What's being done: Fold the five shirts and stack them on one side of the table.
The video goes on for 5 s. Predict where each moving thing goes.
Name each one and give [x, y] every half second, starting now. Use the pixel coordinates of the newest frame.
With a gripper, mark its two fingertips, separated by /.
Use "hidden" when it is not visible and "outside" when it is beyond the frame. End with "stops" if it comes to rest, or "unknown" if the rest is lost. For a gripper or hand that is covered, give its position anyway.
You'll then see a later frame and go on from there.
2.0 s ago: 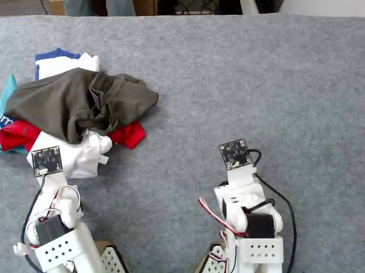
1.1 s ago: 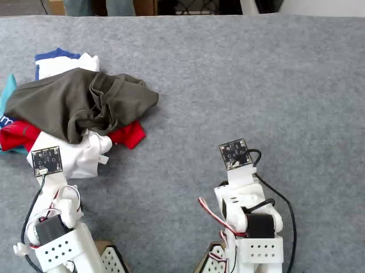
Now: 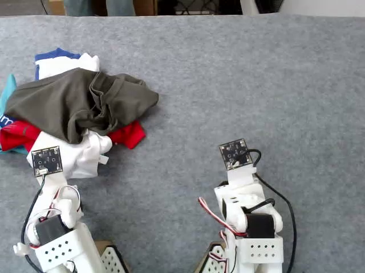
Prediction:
dark olive shirt: [81, 103] [81, 103] [81, 103] [81, 103] [81, 103] [81, 103] [81, 103] [131, 101] [213, 98] [279, 101] [276, 121]
right gripper: [229, 191]/[224, 187] [229, 191]/[224, 187] [223, 179]/[217, 176] [216, 167]/[210, 166] [200, 150]/[192, 153] [148, 115]/[130, 125] [116, 107]/[103, 114] [155, 99]/[149, 103] [234, 79]/[227, 82] [293, 71]/[287, 72] [277, 106]/[271, 103]

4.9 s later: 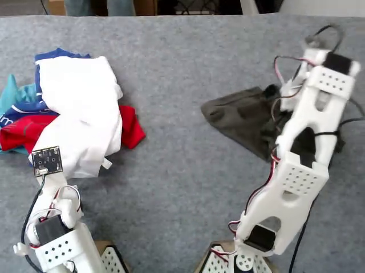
dark olive shirt: [277, 121] [275, 121] [275, 121] [275, 121] [275, 121] [275, 121] [275, 121] [216, 112] [157, 117] [200, 154] [217, 161]
white shirt: [79, 117] [79, 117] [79, 117] [79, 117] [75, 111] [35, 112] [6, 121] [9, 120] stops
red shirt: [72, 131] [72, 131] [72, 131] [72, 131] [72, 128] [62, 132] [54, 135] stops
teal shirt: [39, 126] [39, 126] [39, 126] [39, 126] [42, 129] [44, 141] [43, 148] stops
left gripper: [73, 215]/[79, 213] [73, 215]/[79, 213] [63, 182]/[80, 174] [52, 149]/[82, 135] [57, 123]/[75, 114] outside outside outside outside [1, 85]/[26, 68] [116, 120]/[149, 121]
right gripper: [281, 100]/[275, 98] [263, 127]/[258, 125] [263, 131]/[257, 128] [263, 134]/[257, 132] [262, 135]/[257, 133] [262, 135]/[257, 133] [261, 135]/[255, 133] [179, 104]/[173, 105] [186, 81]/[180, 83] [253, 150]/[248, 148] [283, 167]/[278, 164]

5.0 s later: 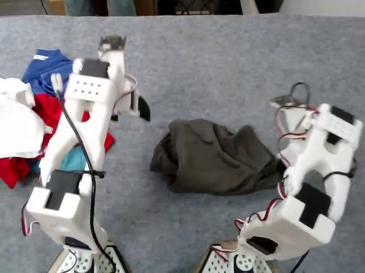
dark olive shirt: [217, 161] [217, 161] [218, 161] [219, 164] [222, 172] [225, 179] [224, 177] [224, 174] [233, 147] [223, 145] [212, 152]
left gripper: [116, 120]/[149, 121] [107, 129]/[129, 127] [98, 137]/[110, 134] [93, 142]/[98, 138] stops
right gripper: [283, 167]/[278, 164] [249, 156]/[241, 154] [215, 145]/[204, 144] [208, 144]/[194, 144] [240, 157]/[227, 160] [273, 171]/[259, 176] [218, 173]/[206, 173] [184, 166]/[176, 164] [206, 121]/[201, 120] [191, 117]/[185, 116] [181, 141]/[167, 135]

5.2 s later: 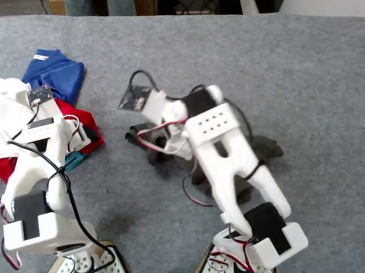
dark olive shirt: [208, 155] [206, 150] [205, 145] [196, 139] [191, 142] [193, 142] [203, 142] [208, 145] [199, 147] [160, 153] [145, 160]
left gripper: [93, 142]/[98, 138] [92, 142]/[98, 138] [92, 142]/[97, 138] [87, 140]/[92, 136] [66, 144]/[79, 130] [89, 158]/[113, 137] [114, 148]/[147, 123] [145, 134]/[169, 118] [137, 144]/[146, 138] [94, 158]/[99, 155] [74, 184]/[81, 175]
right gripper: [178, 152]/[160, 144] [176, 131]/[164, 126] [175, 110]/[168, 108] [146, 103]/[141, 103] [130, 114]/[125, 112] [163, 96]/[158, 95] [201, 88]/[195, 85] [225, 100]/[218, 97] [249, 100]/[241, 94] [248, 126]/[236, 119] [214, 136]/[198, 122]

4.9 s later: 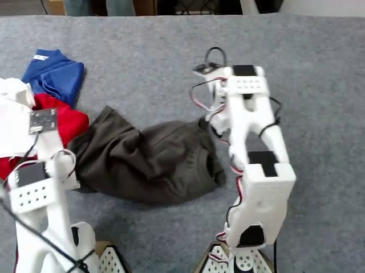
dark olive shirt: [145, 160] [145, 160] [145, 160] [145, 160] [147, 157] [151, 153] [152, 153] [147, 167] [145, 173] stops
left gripper: [79, 187]/[84, 182] [55, 173]/[72, 145] [71, 149]/[91, 128] [88, 124]/[111, 111] [87, 110]/[106, 103] [76, 105]/[84, 101] [51, 116]/[56, 114] [37, 185]/[42, 182] [41, 212]/[46, 209] [44, 209]/[49, 206] [44, 206]/[49, 203]
right gripper: [221, 136]/[205, 122] [187, 132]/[171, 122] [190, 132]/[178, 126] [193, 133]/[185, 129] [199, 132]/[194, 129] [209, 129]/[203, 127] [222, 119]/[216, 117] [228, 155]/[222, 150] [222, 149]/[216, 146] [220, 159]/[210, 153] [236, 179]/[226, 173]

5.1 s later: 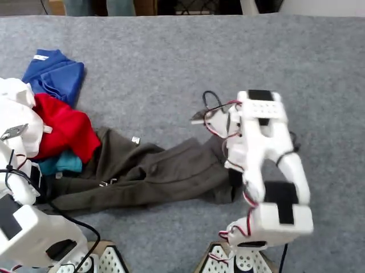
dark olive shirt: [145, 173] [145, 173] [145, 173] [145, 173] [145, 173] [145, 173] [145, 170] [154, 115] [185, 96] [204, 147] [192, 112]
left gripper: [44, 206]/[49, 202] [45, 207]/[50, 203] [45, 208]/[50, 204] [46, 208]/[51, 205] [45, 208]/[50, 204] [45, 207]/[50, 204] [25, 181]/[30, 177] [30, 92]/[36, 87] [0, 85]/[3, 81] [46, 119]/[52, 115] [74, 58]/[81, 54]
right gripper: [240, 183]/[230, 177] [224, 169]/[213, 163] [209, 156]/[195, 148] [197, 144]/[182, 137] [195, 144]/[183, 139] [193, 144]/[185, 141] [190, 133]/[185, 131] [252, 43]/[246, 43] [364, 52]/[359, 58] [363, 63]/[357, 68] [302, 22]/[295, 23]

